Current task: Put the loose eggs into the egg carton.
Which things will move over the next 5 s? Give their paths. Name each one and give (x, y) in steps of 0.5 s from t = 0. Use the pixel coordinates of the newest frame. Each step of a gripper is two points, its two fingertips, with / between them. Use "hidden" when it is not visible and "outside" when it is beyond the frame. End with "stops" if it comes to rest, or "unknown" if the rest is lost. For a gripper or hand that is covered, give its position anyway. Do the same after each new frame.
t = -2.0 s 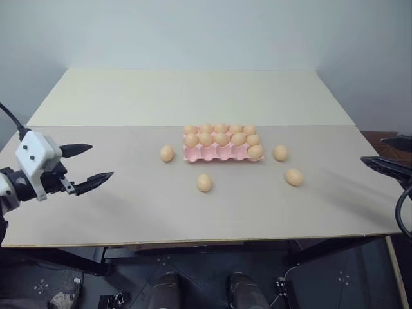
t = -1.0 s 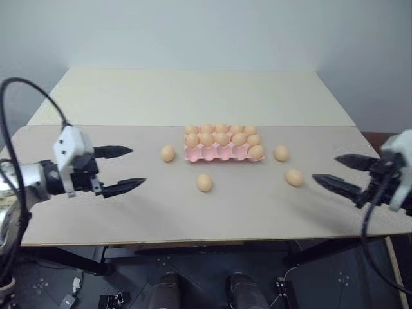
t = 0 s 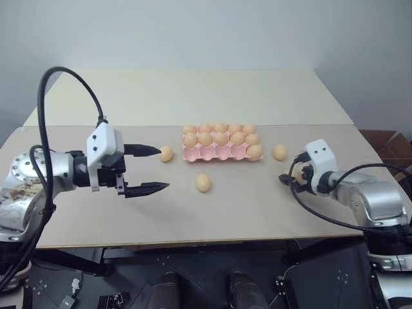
light brown egg: (294, 176) (283, 162) (256, 148) (239, 147) (238, 148) (237, 149) (236, 149) (235, 149) (235, 149) hidden hidden
light brown egg: (279, 152) (279, 152) hidden (279, 152) (278, 152) (277, 152) (277, 151) (276, 150) (244, 135) (222, 146) (219, 150)
left gripper: (162, 152)/(170, 184) (144, 159)/(155, 188) (131, 162)/(144, 190) (141, 158)/(153, 188) (155, 156)/(166, 186) (170, 154)/(180, 185) (175, 154)/(183, 185) (174, 156)/(182, 185) (150, 163)/(160, 191) (147, 167)/(160, 195) (151, 170)/(166, 196)
right gripper: (279, 177)/(298, 162) (269, 166)/(286, 152) (244, 149)/(259, 138) (237, 146)/(251, 135) (253, 143)/(272, 132) (270, 140)/(294, 129) (269, 146)/(291, 135) (268, 149)/(284, 141) (234, 137)/(250, 126) (213, 148)/(227, 138) (218, 166)/(238, 148)

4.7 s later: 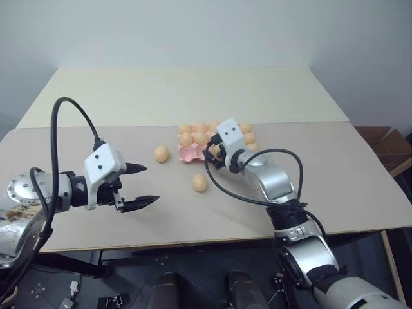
light brown egg: (217, 150) (220, 150) (223, 150) stops
light brown egg: (200, 183) (201, 182) (203, 182) (205, 182) (205, 179) (204, 156) (207, 145) (210, 150) stops
left gripper: (147, 168)/(160, 196) (154, 171)/(170, 196) (166, 175)/(183, 196) (192, 177)/(211, 195) (201, 171)/(217, 186) (200, 148)/(213, 161) (199, 135)/(215, 148) (194, 135)/(214, 149) (166, 142)/(188, 155) (148, 157)/(173, 172) (143, 161)/(168, 174)
right gripper: (203, 152)/(225, 138) (228, 176)/(246, 155) (248, 199)/(262, 171) (248, 214)/(260, 183) (252, 212)/(264, 181) (252, 188)/(269, 162) (249, 176)/(269, 152) (246, 180)/(267, 155) (242, 186)/(261, 157) (240, 188)/(257, 157) (237, 187)/(254, 155)

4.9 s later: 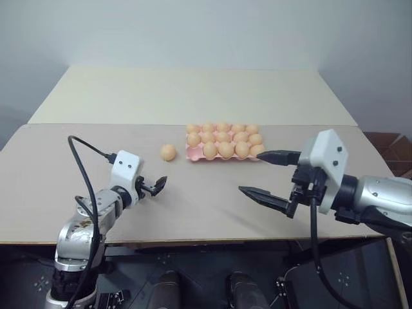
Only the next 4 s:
light brown egg: (168, 153) (169, 153) (170, 151) (176, 145) (194, 144) (194, 150) stops
left gripper: (141, 163)/(167, 176) (154, 154)/(175, 165) (164, 146)/(181, 155) (170, 139)/(184, 148) (190, 137)/(204, 148) (183, 134)/(202, 149) (140, 139)/(165, 151) (108, 157)/(139, 163) (104, 171)/(137, 171)
right gripper: (238, 187)/(256, 156) (233, 184)/(250, 152) (230, 178)/(247, 147) (238, 168)/(258, 142) (245, 166)/(266, 140) (246, 169)/(267, 145) (259, 169)/(283, 151) (278, 171)/(305, 160) (286, 181)/(313, 177)

